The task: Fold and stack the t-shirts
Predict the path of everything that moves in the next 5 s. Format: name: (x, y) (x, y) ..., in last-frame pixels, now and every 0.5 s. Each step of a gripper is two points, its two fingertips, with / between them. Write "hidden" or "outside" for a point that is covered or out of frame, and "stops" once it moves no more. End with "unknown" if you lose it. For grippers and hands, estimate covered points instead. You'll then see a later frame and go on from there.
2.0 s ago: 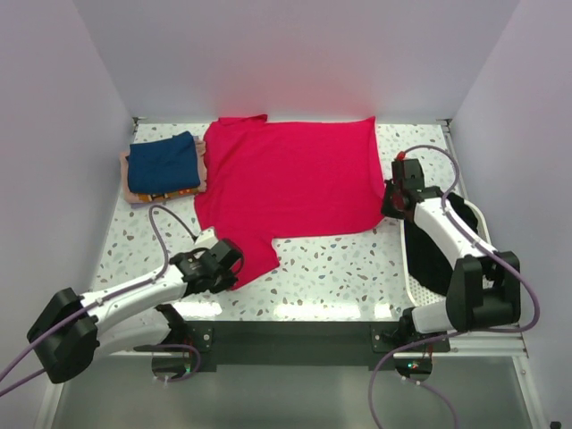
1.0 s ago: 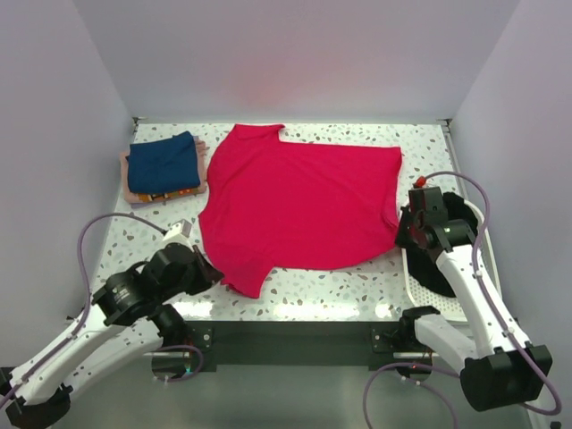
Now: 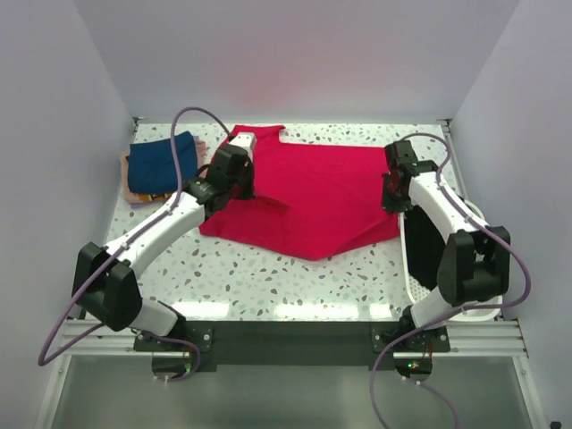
robot's left gripper: (252, 187)/(252, 187) (255, 163)/(255, 163) (259, 154)/(259, 154) (247, 150)/(247, 150) (244, 152)/(244, 152) (222, 143)/(251, 148) (200, 201)/(221, 200) (199, 214)/(212, 212) (202, 217)/(207, 216) (202, 221)/(202, 221) (198, 208)/(198, 208)
robot's right gripper: (390, 212)/(390, 212) (394, 206)/(394, 206) (397, 203)/(398, 203) (400, 203)/(400, 203) (400, 204)/(400, 204) (386, 190)/(410, 192) (370, 200)/(395, 202) (364, 211)/(388, 212) (364, 216)/(387, 218) (357, 221)/(380, 222) (357, 227)/(379, 228)

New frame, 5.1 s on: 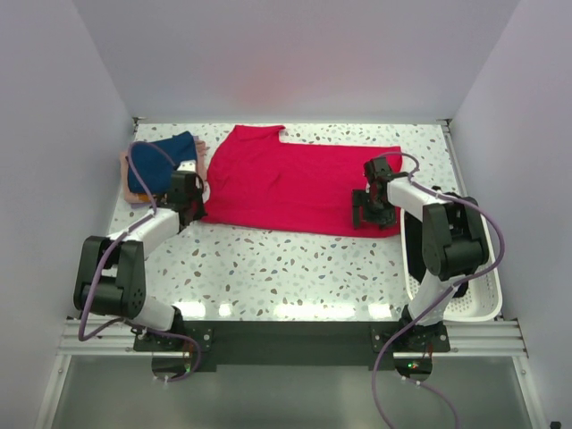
red t-shirt: (300, 184) (300, 184) (300, 184) (300, 188) (297, 199) (295, 205) (294, 207) (292, 208) stops
robot's left gripper: (197, 210)/(197, 210) (180, 212)/(204, 209) (233, 198)/(256, 198) (234, 213)/(257, 214) (217, 232)/(242, 230) (201, 242)/(228, 239) (217, 225)/(244, 221) (205, 223)/(229, 215) (201, 228)/(225, 219) (208, 220)/(232, 213) (211, 218)/(234, 209)
robot's right gripper: (357, 227)/(379, 228) (354, 223)/(376, 223) (335, 206)/(357, 205) (334, 224)/(356, 223) (326, 241)/(347, 238) (313, 253)/(336, 249) (346, 228)/(372, 227) (354, 237)/(378, 237) (356, 239)/(377, 238) (357, 236)/(375, 236) (365, 236)/(375, 236)

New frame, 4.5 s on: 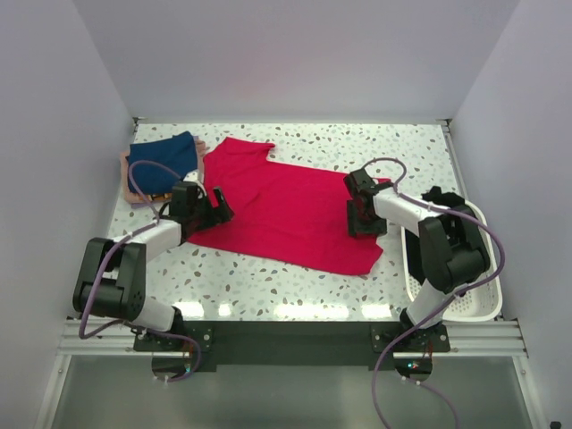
red t-shirt: (290, 210) (289, 210) (287, 210) (285, 212) (283, 214) stops
robot's left gripper: (209, 221)/(233, 213) (211, 218)/(234, 209) (204, 216)/(226, 207) (199, 214)/(220, 204) (193, 214)/(215, 204) (209, 214)/(234, 209) (221, 217)/(247, 214) (221, 224)/(247, 221) stops
robot's right gripper: (357, 236)/(375, 236) (365, 236)/(375, 236) (372, 239)/(372, 239) (379, 245)/(379, 245) (380, 242)/(394, 242) (357, 257)/(371, 258) (353, 263)/(364, 265) (359, 263)/(359, 263) (353, 262)/(358, 262) (357, 270)/(357, 270) (337, 254)/(337, 254)

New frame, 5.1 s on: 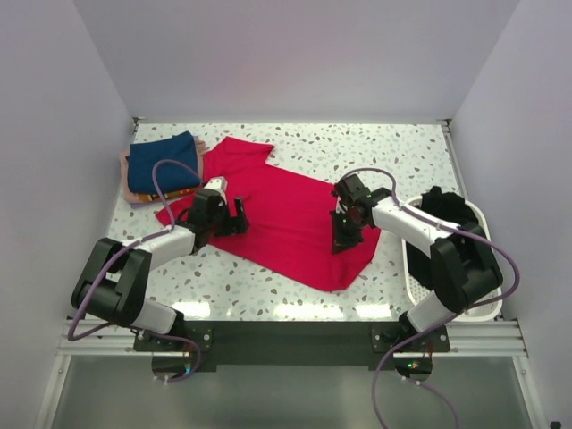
robot's left gripper: (222, 227)/(248, 224) (223, 225)/(248, 223) (223, 224)/(248, 222) (223, 224)/(249, 221) (223, 224)/(249, 221) (236, 234)/(262, 234) (268, 248)/(294, 253) stops
robot's right gripper: (334, 252)/(334, 252) (319, 250)/(321, 250) (318, 241)/(339, 239) (350, 253)/(369, 254) (348, 263)/(362, 265) (350, 263)/(350, 263) (337, 271)/(337, 271) (326, 286)/(326, 286) (322, 296)/(336, 292) (318, 272)/(334, 271) (326, 282)/(342, 281)

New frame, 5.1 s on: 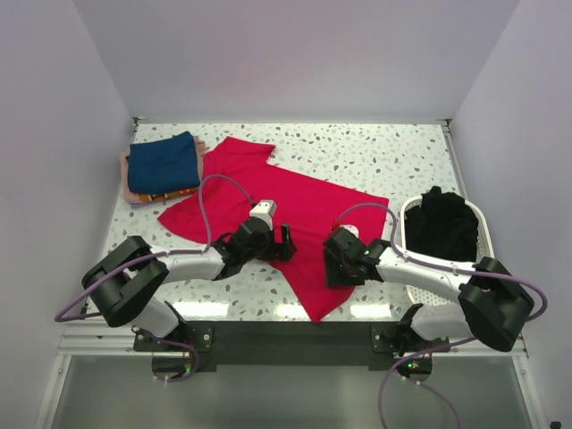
robot's right gripper: (327, 284)/(343, 283) (345, 290)/(363, 290) (353, 289)/(370, 290) (326, 302)/(340, 298) (309, 318)/(323, 312) (316, 320)/(327, 315) (317, 323)/(324, 320) (327, 316)/(327, 316) (345, 281)/(345, 281) (358, 272)/(358, 272) (361, 274)/(361, 274)

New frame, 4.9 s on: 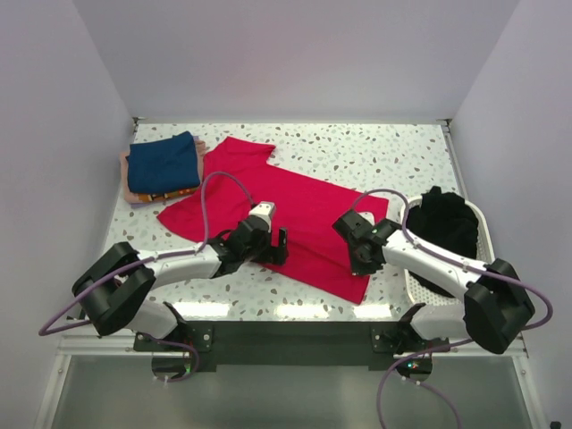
red t-shirt: (282, 221) (282, 221) (282, 221) (283, 221) (287, 222) (291, 230) (291, 234) (291, 234) (291, 236) stops
robot's left gripper: (260, 248)/(287, 253) (256, 237)/(283, 242) (243, 237)/(271, 240) (236, 232)/(264, 234) (238, 239)/(265, 239) (255, 259)/(280, 261) (241, 236)/(269, 237) (214, 241)/(242, 239) (215, 243)/(243, 240) (218, 216)/(248, 212) (222, 163)/(246, 159)
robot's right gripper: (361, 273)/(361, 273) (362, 273)/(363, 273) (358, 250)/(383, 250) (325, 257)/(347, 256) (330, 263)/(354, 264) (347, 260)/(372, 262) (337, 230)/(363, 231) (323, 239)/(347, 238) (328, 258)/(352, 258) (324, 239)/(351, 239) (335, 197)/(362, 199)

